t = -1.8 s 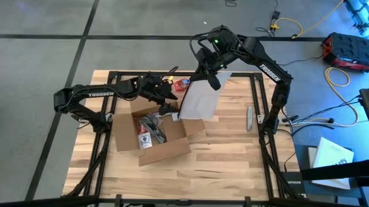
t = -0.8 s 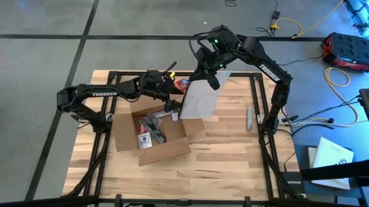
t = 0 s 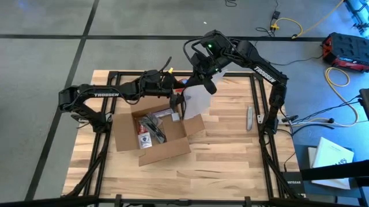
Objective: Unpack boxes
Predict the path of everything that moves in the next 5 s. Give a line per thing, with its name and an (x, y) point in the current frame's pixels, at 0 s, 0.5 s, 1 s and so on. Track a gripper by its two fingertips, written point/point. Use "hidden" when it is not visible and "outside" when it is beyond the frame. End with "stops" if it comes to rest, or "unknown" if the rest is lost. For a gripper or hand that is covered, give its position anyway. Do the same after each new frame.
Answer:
white mesh zipper pouch: (201, 94) (201, 94) (202, 92) (186, 84) (164, 80) (150, 84) (151, 91) (153, 91) (155, 91) (157, 91) (158, 91)
robot's left gripper: (188, 87)/(191, 97) (190, 89)/(191, 96) (190, 93)/(190, 93) (176, 81)/(176, 81) (160, 71)/(160, 71) (151, 69)/(151, 69) (156, 75)/(156, 75) (159, 84)/(159, 84) (165, 88)/(165, 88) (167, 90)/(167, 90) (165, 85)/(165, 85)
robot's right gripper: (186, 86)/(186, 86) (185, 86)/(185, 86) (185, 87)/(185, 86) (182, 86)/(180, 80) (174, 82)/(172, 76) (155, 94)/(154, 87) (160, 93)/(160, 87) (166, 96)/(166, 91) (165, 96)/(164, 90) (175, 107)/(174, 102) (176, 110)/(175, 102)

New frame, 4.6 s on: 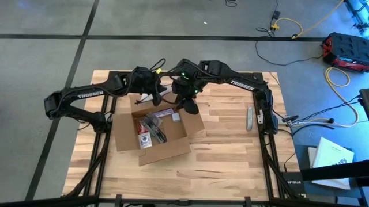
open cardboard box: (160, 128) (160, 128) (160, 128) (160, 127) (162, 127) (164, 126) (165, 125) (167, 124) stops
small white charger block: (176, 117) (176, 118) (176, 118) (177, 119) (178, 118) (179, 117) hidden hidden hidden hidden (183, 129)
slim purple and white package: (163, 113) (163, 113) (163, 113) (163, 113) (165, 113) (167, 112) (169, 112) (170, 111) hidden hidden hidden
playing card box: (145, 140) (145, 140) (145, 140) (146, 140) (148, 139) (149, 139) (151, 138) (153, 137) stops
black cable in clear bag: (153, 128) (154, 128) (154, 128) (155, 128) (156, 128) (158, 127) (160, 126) (161, 126) stops
small red packet: (143, 129) (143, 129) (143, 129) (144, 129) (146, 128) (148, 128) (149, 127) (151, 126) stops
robot's right gripper: (176, 109)/(175, 104) (176, 112)/(174, 102) (170, 127)/(170, 114) (175, 127)/(174, 115) (176, 122)/(173, 110) (177, 121)/(174, 110) (180, 122)/(177, 112) (182, 123)/(180, 114) (184, 121)/(182, 115) (182, 126)/(181, 121) (184, 137)/(181, 132)

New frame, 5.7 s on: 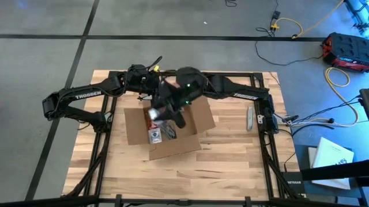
white mesh zipper pouch: (163, 89) (164, 90) (166, 90) (166, 90) (165, 90) (164, 90) (164, 89) (163, 89) (163, 86) (164, 80) (163, 75)
small white charger block: (153, 114) (154, 106) (158, 101) (159, 101) (161, 98) (164, 95) (166, 91) (170, 89) stops
robot's left gripper: (170, 92)/(170, 92) (171, 92)/(171, 92) (170, 93)/(170, 93) (170, 93)/(170, 93) (170, 93)/(170, 93) (170, 93)/(170, 93) (171, 92)/(171, 92) (171, 91)/(171, 91) (171, 90)/(171, 90) (171, 86)/(171, 86) (171, 75)/(171, 75)
robot's right gripper: (153, 120)/(150, 112) (150, 107)/(149, 100) (154, 105)/(153, 98) (156, 103)/(154, 97) (159, 97)/(158, 91) (160, 96)/(161, 89) (162, 93)/(164, 87) (163, 89)/(165, 83) (166, 88)/(169, 82) (167, 93)/(169, 86) (167, 94)/(169, 87)

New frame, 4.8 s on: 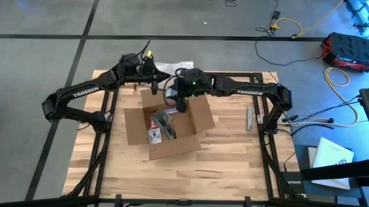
white mesh zipper pouch: (164, 74) (161, 75) (163, 82) (165, 82) (165, 86) (165, 90) (165, 91) (165, 87) (163, 80) stops
small white charger block: (171, 93) (171, 88) (172, 82) hidden hidden hidden hidden hidden (168, 84) (166, 87) (165, 88)
robot's left gripper: (170, 76)/(170, 76) (171, 78)/(171, 78) (172, 79)/(172, 79) (172, 80)/(172, 80) (172, 81)/(172, 81) (171, 80)/(171, 80) (169, 78)/(169, 78) (168, 76)/(168, 76) (165, 70)/(165, 70) stops
robot's right gripper: (167, 96)/(168, 88) (167, 91)/(169, 84) (169, 82)/(172, 76) (170, 79)/(174, 73) (167, 82)/(173, 73) (167, 95)/(172, 84) (172, 109)/(176, 97) (174, 123)/(173, 111) (175, 118)/(174, 110) stops

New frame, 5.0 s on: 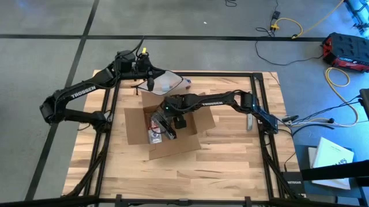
small white charger block: (165, 88) (165, 88) (165, 88) (165, 88) (164, 87) (165, 86) (167, 86) (167, 86) (166, 86) (165, 84) (163, 81)
slim purple and white package: hidden hidden (178, 116) (179, 116) (180, 116) (181, 116) (182, 117) hidden (155, 113) (149, 113) (157, 99)
robot's left gripper: (165, 72)/(165, 72) (165, 72)/(165, 72) (165, 72)/(165, 72) (165, 73)/(165, 73) (164, 74)/(164, 74) (164, 74)/(164, 74) (164, 74)/(164, 74) (164, 74)/(164, 74) (164, 74)/(164, 74) (164, 74)/(164, 74) (158, 67)/(158, 67)
robot's right gripper: (174, 117)/(173, 110) (174, 113)/(173, 110) (176, 117)/(176, 117) (178, 120)/(178, 117) (179, 122)/(181, 113) (182, 119)/(183, 116) (184, 122)/(185, 119) (173, 125)/(174, 123) (154, 120)/(154, 117) (150, 115)/(149, 113) (154, 104)/(154, 102)

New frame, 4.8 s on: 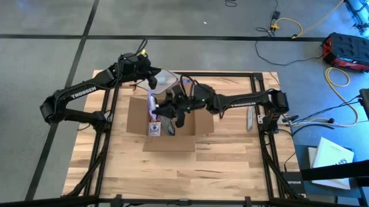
slim purple and white package: (152, 106) (163, 88) (171, 74) (167, 74) (165, 73) (163, 73) (163, 73) (163, 75) hidden hidden hidden
robot's right gripper: (152, 110)/(151, 108) (159, 91)/(160, 89) (169, 77)/(171, 76) (163, 80)/(164, 80) (163, 78)/(164, 77) (162, 79)/(163, 79) (162, 80)/(164, 79) (160, 82)/(164, 79) (155, 96)/(157, 92) stops

